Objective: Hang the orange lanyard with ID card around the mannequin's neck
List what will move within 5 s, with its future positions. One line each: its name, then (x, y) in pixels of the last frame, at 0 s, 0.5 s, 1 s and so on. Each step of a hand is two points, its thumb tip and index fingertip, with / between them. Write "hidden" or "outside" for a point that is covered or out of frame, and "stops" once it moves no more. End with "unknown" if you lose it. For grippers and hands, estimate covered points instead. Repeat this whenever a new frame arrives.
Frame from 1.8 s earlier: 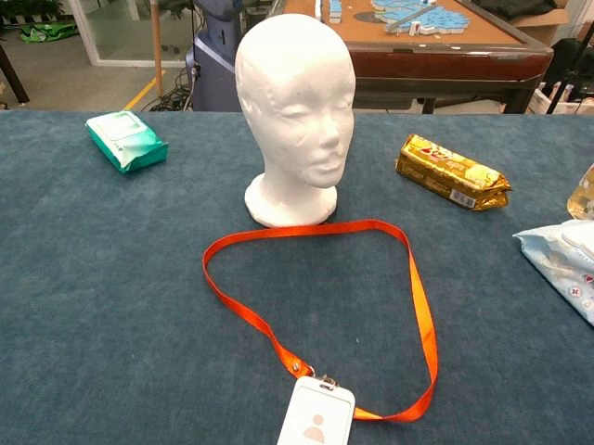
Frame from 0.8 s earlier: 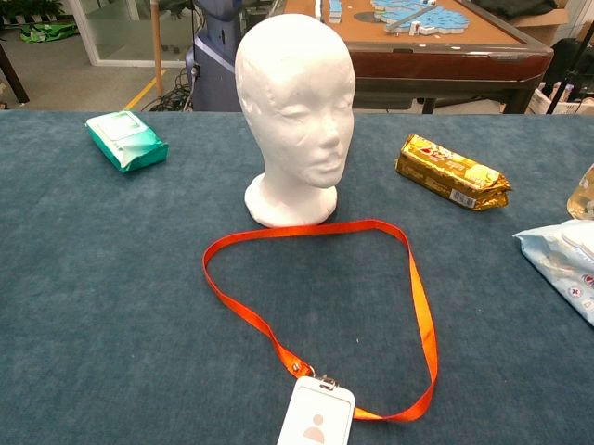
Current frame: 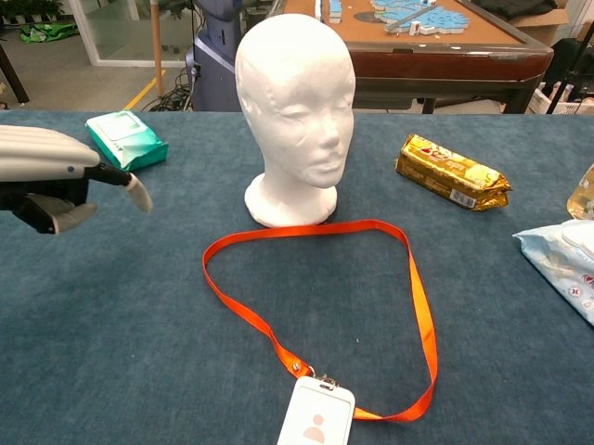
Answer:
orange lanyard with ID card: (323, 337) (323, 337) (323, 337) (306, 336) (281, 336) (270, 336) (264, 336) (264, 336) (264, 336) (266, 339) (268, 344)
left robot hand: (95, 208)/(148, 209) (163, 237)/(210, 240) (173, 260)/(215, 265) (142, 264)/(184, 272) (101, 261)/(142, 270) (83, 253)/(125, 262) (73, 250)/(117, 258) (73, 249)/(116, 258) (72, 248)/(116, 257) (64, 245)/(109, 253) (63, 251)/(121, 235)
right robot hand: outside outside outside outside outside (592, 162)/(586, 176) (525, 190)/(492, 212) (449, 234)/(407, 261) (428, 261)/(396, 286) (450, 265)/(418, 289) (455, 263)/(413, 257)

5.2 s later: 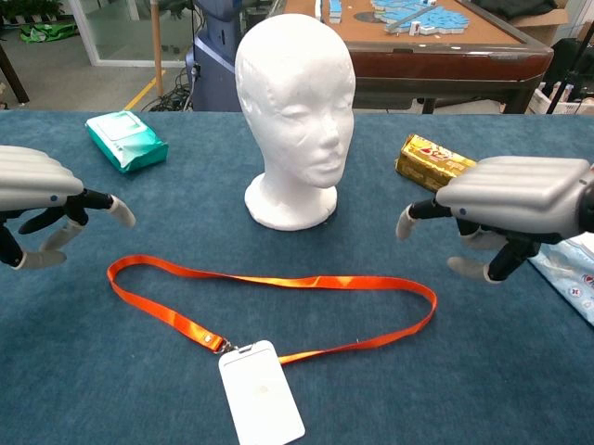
left robot hand: (64, 257)/(132, 224) (85, 250)/(143, 202) (129, 247)/(173, 218) (158, 260)/(188, 239) (167, 269)/(187, 251) (170, 272)/(180, 259) (169, 275)/(176, 263) (171, 276)/(174, 266) (171, 276)/(173, 268) (175, 275)/(172, 270) (176, 273)/(173, 267)
right robot hand: (449, 263)/(401, 237) (500, 235)/(438, 173) (529, 229)/(476, 174) (532, 231)/(482, 177) (537, 241)/(487, 188) (542, 244)/(493, 191) (545, 244)/(496, 193) (546, 246)/(498, 195) (547, 248)/(497, 197) (539, 255)/(491, 203) (497, 266)/(462, 226)

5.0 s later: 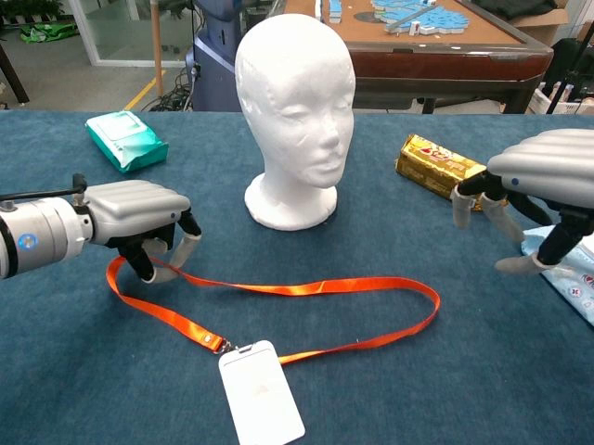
orange lanyard with ID card: (270, 348) (267, 348) (265, 348) (264, 348) (263, 349) (261, 350) (261, 351) (261, 351) (265, 336) (277, 288) (286, 216)
left robot hand: (176, 273)/(173, 267) (172, 270)/(168, 265) (168, 272)/(164, 267) (166, 272)/(163, 268) (164, 274)/(160, 269) (163, 275)/(158, 270) (161, 276)/(156, 271) (160, 273)/(156, 268) (165, 237)/(162, 231) (174, 130)/(169, 121) (174, 25)/(167, 14)
right robot hand: (497, 266)/(462, 226) (443, 269)/(425, 245) (405, 271)/(394, 253) (384, 285)/(377, 268) (372, 295)/(366, 277) (364, 296)/(363, 282) (361, 294)/(363, 285) (359, 289)/(361, 283) (359, 250)/(362, 242) (384, 137)/(385, 128) (411, 31)/(414, 19)

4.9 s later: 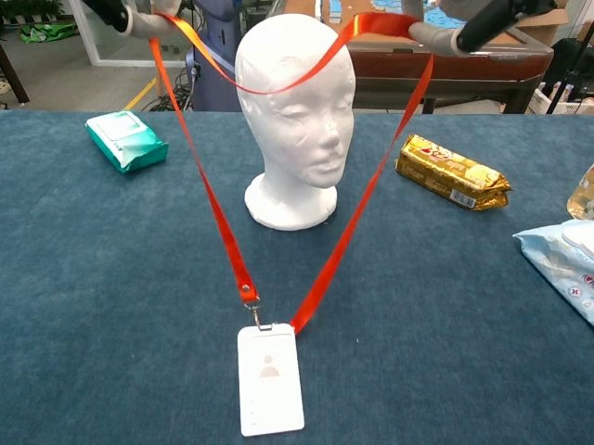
orange lanyard with ID card: (287, 232) (281, 153) (314, 154) (313, 152) (307, 146) (303, 142) (300, 142) (294, 140) (294, 141) (274, 183) (262, 208)
left robot hand: (174, 25)/(167, 14) outside outside outside outside outside outside outside (223, 17)/(224, 1) (217, 18)/(217, 0) (205, 20)/(198, 0)
right robot hand: (411, 31)/(414, 19) outside outside outside outside outside (412, 2)/(403, 0) (381, 2)/(377, 0) (368, 29)/(370, 9) (378, 26)/(380, 3) (390, 22)/(399, 0)

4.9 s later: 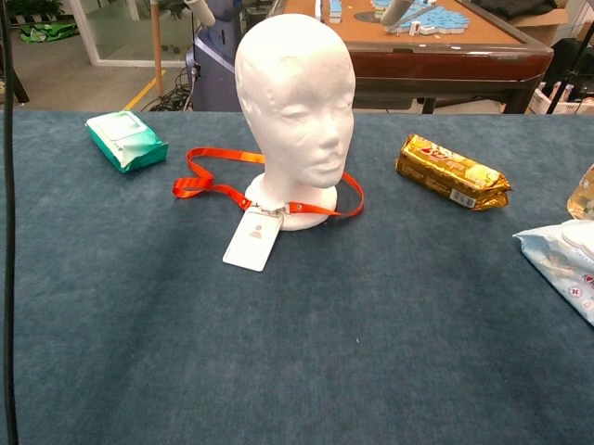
left robot hand: (212, 23)/(204, 0) (179, 8)/(172, 0) outside (42, 43)/(65, 0) (26, 6)/(60, 0) (10, 128)/(55, 85) (2, 224)/(62, 158) (41, 255)/(110, 206) (123, 243)/(179, 223) (170, 229)/(219, 209) (198, 220)/(240, 200)
right robot hand: (384, 24)/(393, 0) (412, 13)/(422, 0) (495, 14)/(492, 0) outside outside outside outside outside outside outside outside

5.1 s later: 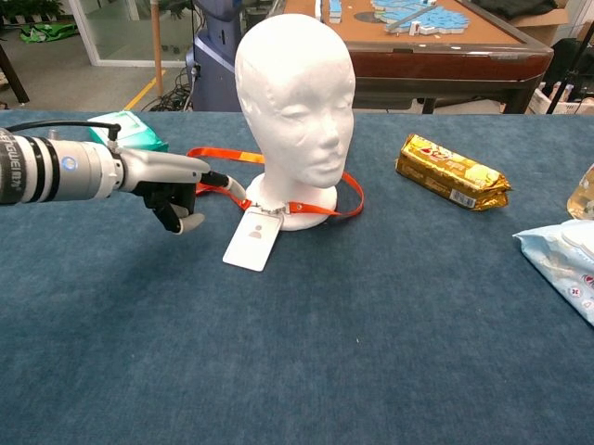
orange lanyard with ID card: (262, 208) (264, 213) (265, 217) (265, 218) (265, 222) (265, 228) (265, 230) (265, 230) (261, 236) (256, 246) (255, 248)
left robot hand: (203, 218)/(244, 198) (214, 233)/(257, 213) (211, 251)/(261, 230) (206, 265)/(259, 246) (196, 291)/(257, 269) (202, 286)/(264, 262) (226, 260)/(280, 235) (229, 262)/(277, 238) (209, 274)/(262, 250) (193, 294)/(253, 271) (174, 276)/(237, 247)

